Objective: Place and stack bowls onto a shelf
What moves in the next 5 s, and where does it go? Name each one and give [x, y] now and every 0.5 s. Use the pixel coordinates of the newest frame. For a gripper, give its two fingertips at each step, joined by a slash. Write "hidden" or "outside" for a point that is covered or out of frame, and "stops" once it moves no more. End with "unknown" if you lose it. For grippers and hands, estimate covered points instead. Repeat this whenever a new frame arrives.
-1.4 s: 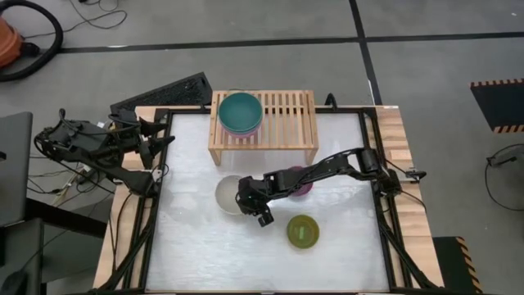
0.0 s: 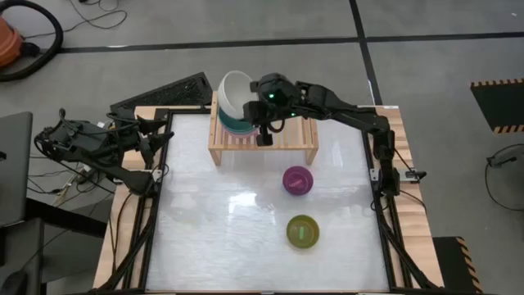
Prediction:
white bowl: [239, 95] [239, 100] [240, 106] [240, 110] stops
robot's left gripper: [168, 123]/[175, 133] [167, 120]/[174, 131] [167, 120]/[174, 131] [167, 120]/[174, 131] [168, 119]/[177, 129] [169, 119]/[178, 129] [170, 117]/[179, 128] [170, 118]/[179, 128] [175, 123]/[183, 134] [181, 125]/[190, 138] [181, 126]/[190, 139]
robot's right gripper: [240, 118]/[240, 117] [247, 121]/[247, 121] [245, 123]/[244, 118] [240, 122]/[238, 109] [242, 110]/[242, 108] [246, 121]/[246, 121] [254, 114]/[255, 110] [258, 119]/[259, 117] [291, 144]/[291, 142] [303, 182]/[304, 173] [298, 196]/[297, 188]

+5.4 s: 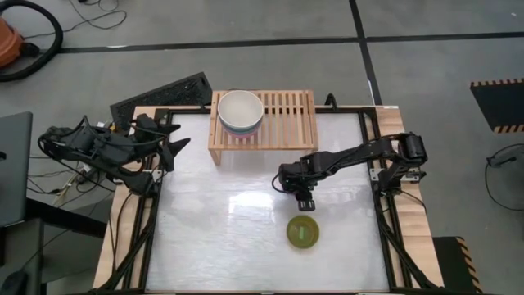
translucent pink bowl: hidden hidden hidden hidden [298, 185] [298, 185] [298, 185] hidden hidden [292, 173] [294, 172]
robot's right gripper: [298, 198]/[297, 190] [299, 201]/[298, 195] [301, 202]/[300, 200] [300, 201]/[300, 198] [301, 203]/[299, 194] [300, 204]/[299, 198] [300, 204]/[298, 197] [299, 202]/[298, 198] [299, 199]/[299, 199] [296, 190]/[296, 190] [299, 188]/[299, 188]

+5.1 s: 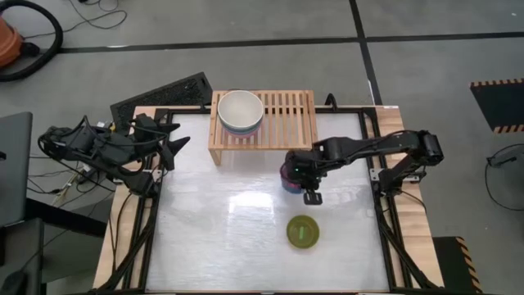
translucent pink bowl: [295, 172] [295, 174] [291, 155] [292, 113] [301, 92] stops
robot's right gripper: [299, 187]/[299, 187] [299, 189]/[299, 189] [296, 183]/[296, 183] [298, 126]/[298, 126] [302, 101]/[302, 101] [301, 103]/[301, 103] [301, 105]/[301, 101] [300, 98]/[302, 87] [306, 182]/[306, 172] [299, 233]/[300, 223] [298, 246]/[298, 236]

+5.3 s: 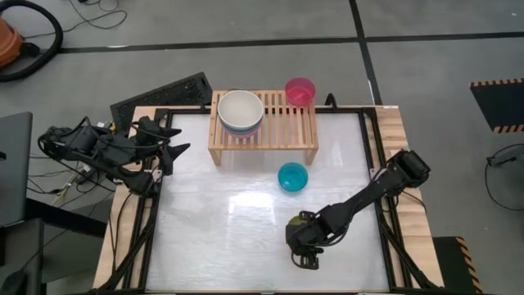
translucent green bowl: [303, 232] [303, 232] [303, 232] [303, 232] [303, 232] [301, 227] [304, 203] [308, 184] [306, 154] [305, 122] [303, 89]
robot's right gripper: [299, 251]/[299, 242] [299, 250]/[299, 240] [298, 251]/[298, 241] [298, 254]/[298, 245] [299, 250]/[299, 248] [302, 241]/[302, 241] [306, 213]/[306, 213] [307, 199]/[307, 199] [304, 126]/[304, 126] [300, 88]/[300, 88] [302, 97]/[302, 97]

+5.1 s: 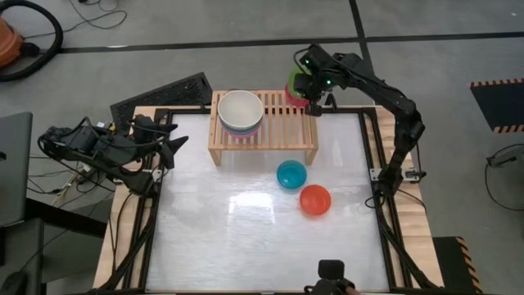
translucent blue bowl: [292, 175] [292, 175] [292, 175] [292, 175] [292, 175] [292, 175] [292, 171] [287, 167] [285, 143] [299, 89] [301, 86]
robot's right gripper: [302, 97]/[302, 97] [301, 98]/[301, 98] [301, 97]/[301, 94] [297, 130]/[298, 121] [289, 187]/[289, 179] [285, 191]/[286, 183] [289, 186]/[290, 185] [289, 197]/[289, 196] [289, 159]/[289, 159] [301, 95]/[301, 95] [299, 98]/[299, 98]

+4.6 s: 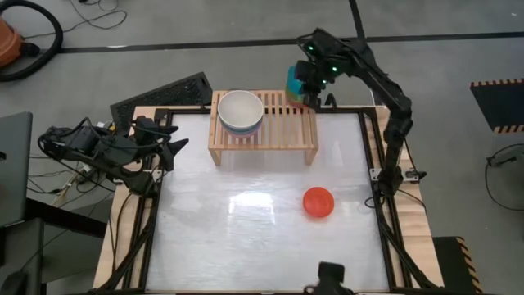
translucent orange bowl: [318, 202] [318, 202] [318, 202] [318, 202] [318, 202] [318, 202] [321, 199] [319, 196] [314, 170] [310, 129] [306, 88]
robot's right gripper: [300, 93]/[300, 93] [299, 97]/[299, 97] [301, 97]/[301, 95] [301, 95]/[302, 91] [296, 143]/[298, 138] [310, 207]/[314, 196] [308, 213]/[313, 204] [310, 208]/[310, 207] [304, 186]/[304, 186] [300, 96]/[300, 96] [300, 94]/[300, 94]

